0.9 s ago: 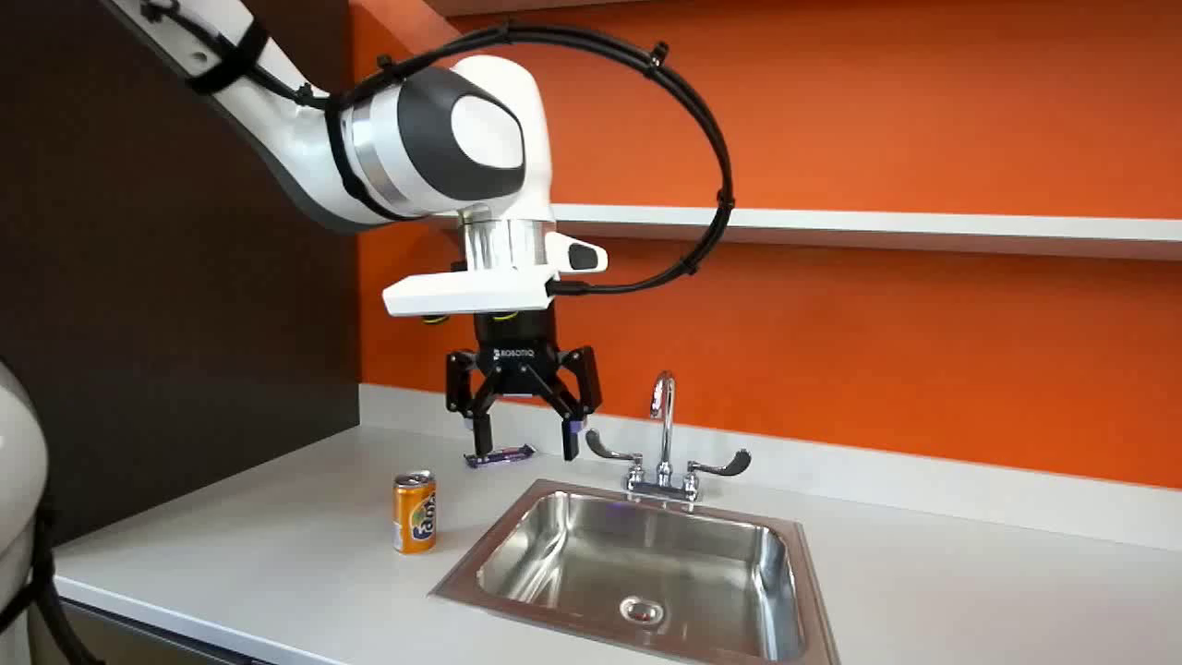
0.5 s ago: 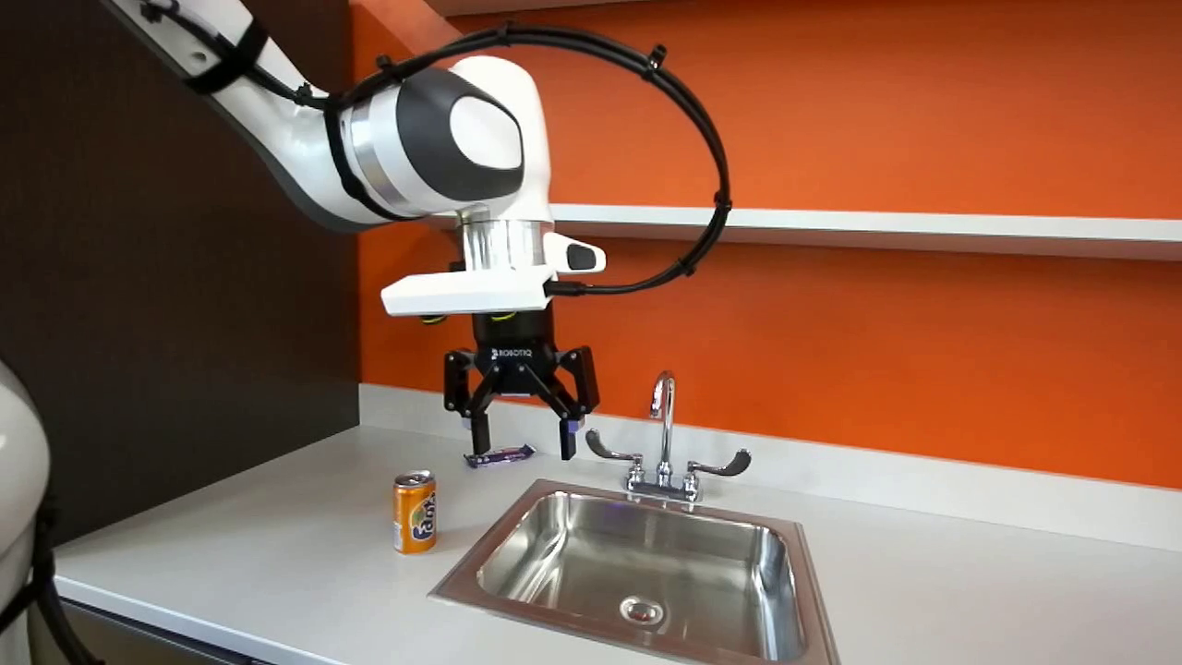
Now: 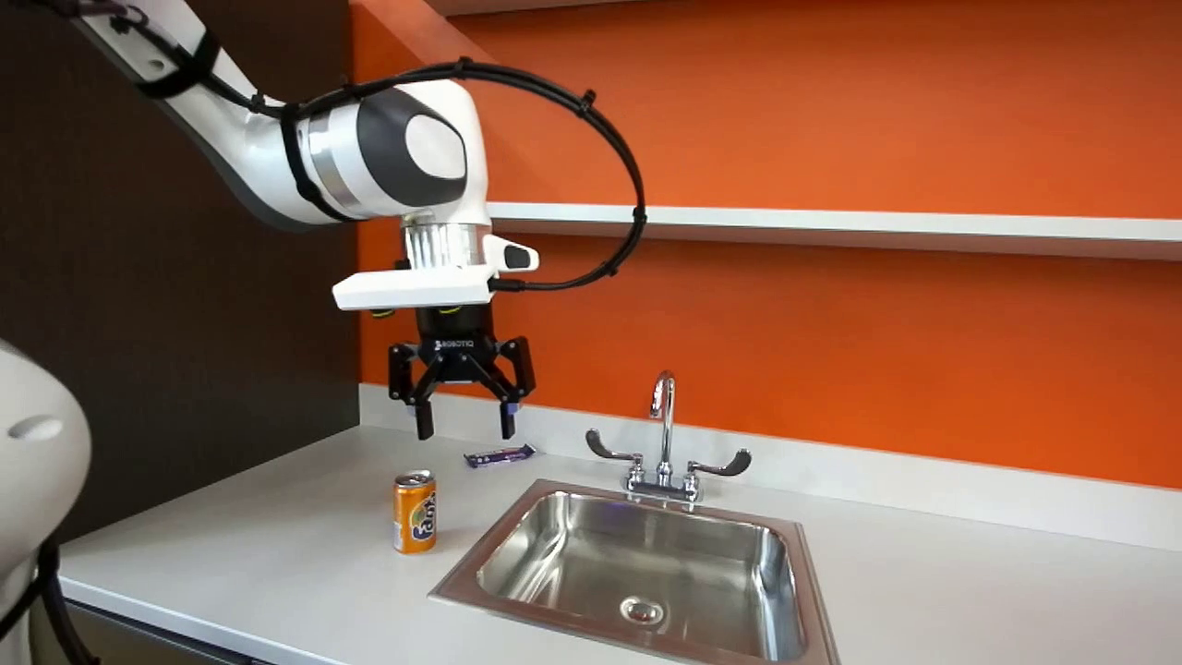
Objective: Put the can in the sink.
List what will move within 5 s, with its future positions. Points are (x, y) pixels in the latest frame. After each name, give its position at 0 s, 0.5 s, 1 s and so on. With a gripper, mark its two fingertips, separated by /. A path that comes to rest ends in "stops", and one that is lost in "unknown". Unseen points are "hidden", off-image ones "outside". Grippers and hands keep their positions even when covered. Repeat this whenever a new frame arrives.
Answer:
orange soda can: (416, 512) (416, 512) (416, 512) (416, 512) (416, 512) (416, 512) (416, 512) (418, 513) (441, 497) (487, 479) (528, 484)
gripper: (510, 436)/(433, 438) (445, 448)/(374, 446) (427, 462)/(366, 453) (435, 478)/(381, 468) (442, 486)/(392, 475) (444, 496)/(394, 484) (445, 501)/(396, 489) (437, 506)/(405, 498) (455, 495)/(424, 487) (500, 463)/(470, 454) (562, 473)/(533, 462)

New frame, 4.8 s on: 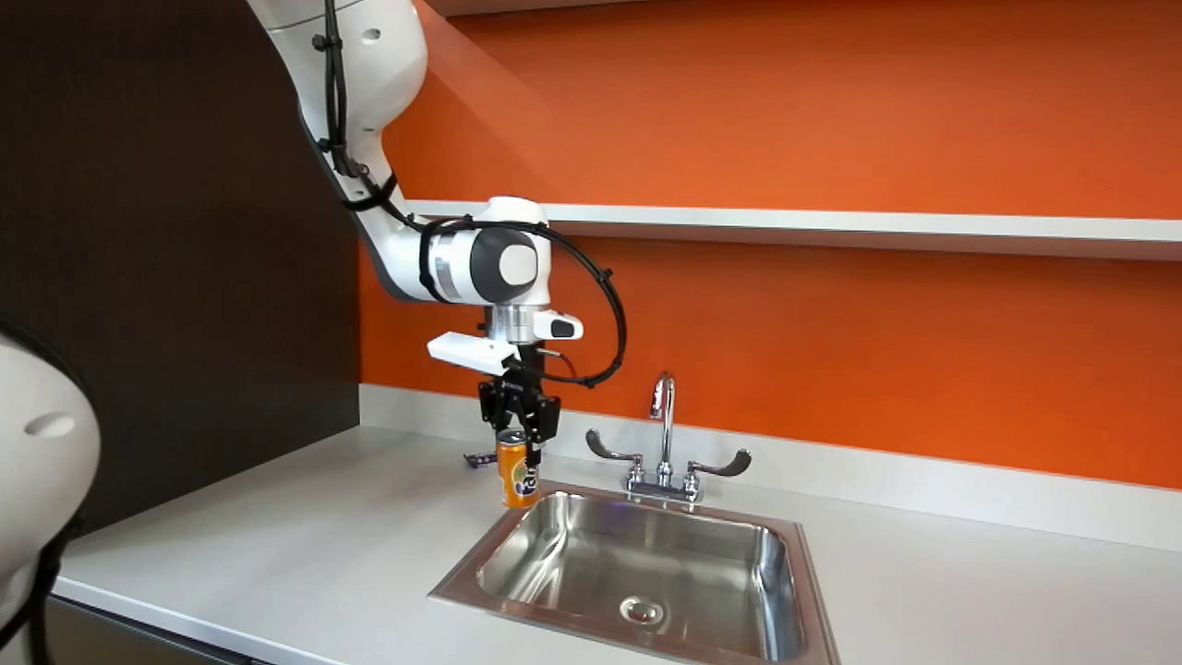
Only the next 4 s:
orange soda can: (519, 469) (541, 507) (564, 544) (581, 576) (579, 583) stops
gripper: (535, 463)/(506, 453) (594, 496)/(566, 484) (602, 545)/(576, 530) (595, 575)/(569, 560) (593, 583)/(568, 567) (603, 577)/(565, 554) (628, 540)/(587, 521) (617, 512)/(565, 500) (571, 527)/(508, 517)

